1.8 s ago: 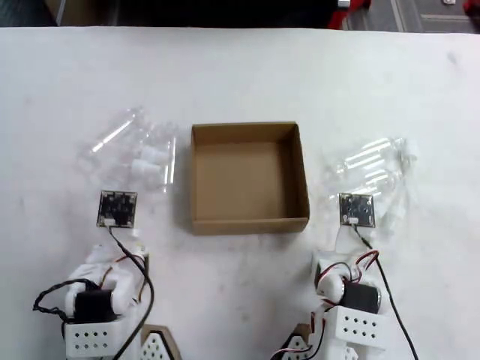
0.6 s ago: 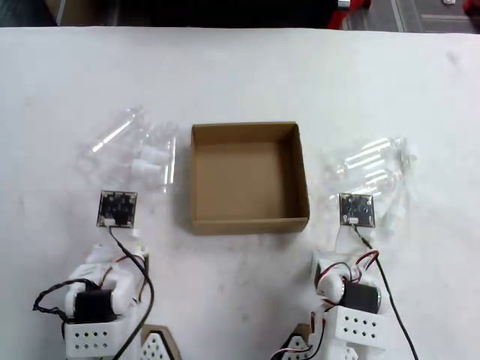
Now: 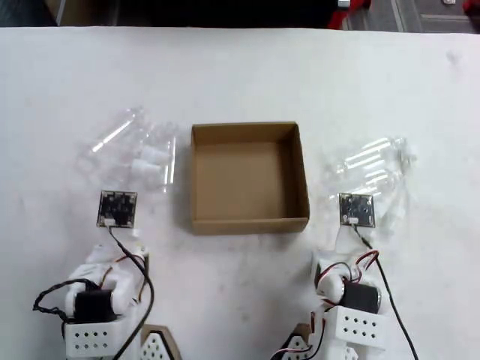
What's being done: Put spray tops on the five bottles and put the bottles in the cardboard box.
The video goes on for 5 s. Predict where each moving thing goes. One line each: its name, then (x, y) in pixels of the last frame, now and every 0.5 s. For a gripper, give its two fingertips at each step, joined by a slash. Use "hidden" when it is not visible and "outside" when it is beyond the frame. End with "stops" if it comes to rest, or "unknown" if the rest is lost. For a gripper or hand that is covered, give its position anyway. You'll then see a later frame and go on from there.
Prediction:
left gripper: (120, 234)/(125, 235) (120, 234)/(125, 235) (120, 234)/(125, 235) (120, 234)/(125, 235) (120, 234)/(125, 235) (120, 234)/(125, 235) (120, 234)/(125, 235) (120, 234)/(125, 235) (120, 234)/(125, 235) (119, 224)/(124, 225) (118, 214)/(123, 215)
right gripper: (337, 244)/(343, 245) (337, 244)/(343, 245) (337, 244)/(343, 245) (337, 244)/(343, 245) (337, 243)/(342, 243) (335, 240)/(340, 240) (325, 184)/(331, 184) (279, 166)/(284, 166) (313, 166)/(319, 166) (313, 169)/(319, 169) (313, 171)/(319, 171)

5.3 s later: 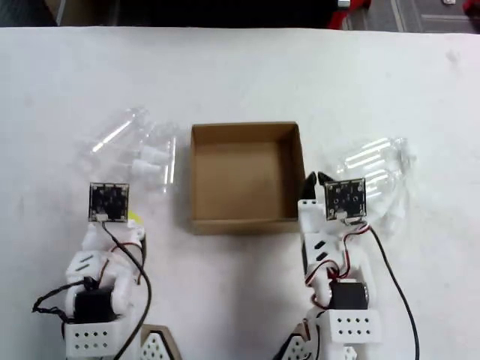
left gripper: (117, 208)/(122, 209) (115, 188)/(120, 189) (106, 185)/(111, 186) (105, 175)/(110, 178) (109, 160)/(114, 163) (121, 135)/(126, 138) (127, 141)/(133, 143) (131, 147)/(137, 150) (127, 145)/(133, 147) (120, 138)/(126, 139) (120, 138)/(126, 139)

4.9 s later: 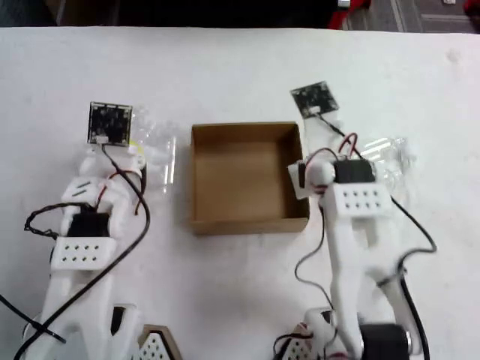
left gripper: (120, 138)/(126, 139) (120, 138)/(126, 139) (120, 138)/(126, 139) (121, 138)/(127, 139) (121, 138)/(127, 139) (121, 138)/(127, 139) (121, 138)/(127, 139) (132, 142)/(149, 145) (143, 146)/(171, 151) (143, 120)/(175, 125) (161, 107)/(189, 113)
right gripper: (309, 171)/(315, 169) (306, 178)/(312, 176) (306, 182)/(312, 180) (305, 191)/(311, 189) (304, 204)/(310, 202) (299, 215)/(305, 213) (294, 218)/(300, 215) (324, 199)/(330, 198) (355, 181)/(361, 182) (372, 200)/(377, 202) (373, 190)/(378, 192)

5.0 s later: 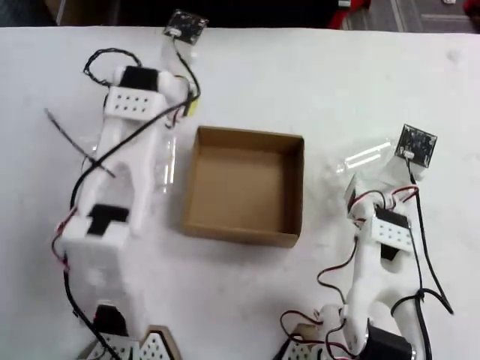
clear plastic bottle: (165, 157) (165, 157) (165, 158) (164, 158) (161, 157) (157, 156) (159, 135) (161, 112) (186, 128) (196, 151) (216, 153)
white spray top with tube: (143, 168) (143, 168) hidden hidden hidden hidden hidden hidden hidden (55, 178) (55, 178)
left gripper: (161, 107)/(189, 113) (155, 116)/(183, 120) (155, 127)/(183, 130) (156, 133)/(182, 137) (159, 136)/(180, 140) (162, 131)/(176, 136) (161, 92)/(177, 96) (161, 58)/(181, 59) (189, 47)/(214, 47) (201, 86)/(224, 92) (218, 100)/(238, 108)
right gripper: (373, 190)/(378, 192) (368, 187)/(373, 189) (368, 187)/(373, 189) (368, 187)/(373, 189) (368, 187)/(373, 189) (368, 187)/(373, 189) (368, 186)/(373, 188) (368, 186)/(373, 188) (365, 184)/(371, 186) stops

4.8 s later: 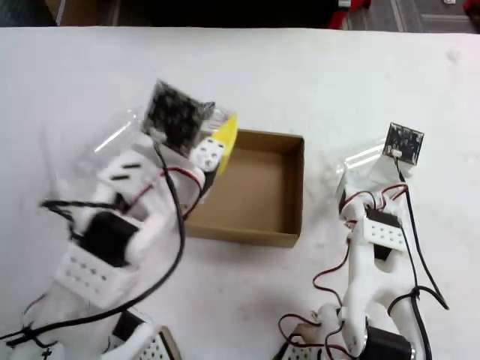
clear plastic bottle: (204, 160) (235, 144) (239, 143) (244, 143) (248, 142) (252, 147) (254, 150) stops
left gripper: (214, 103)/(235, 114) (223, 94)/(242, 98) (233, 97)/(251, 101) (243, 99)/(259, 104) (253, 102)/(268, 106) (254, 106)/(277, 114) (254, 109)/(284, 120) (207, 107)/(243, 113) (149, 104)/(190, 103) (140, 126)/(164, 125) (133, 143)/(144, 143)

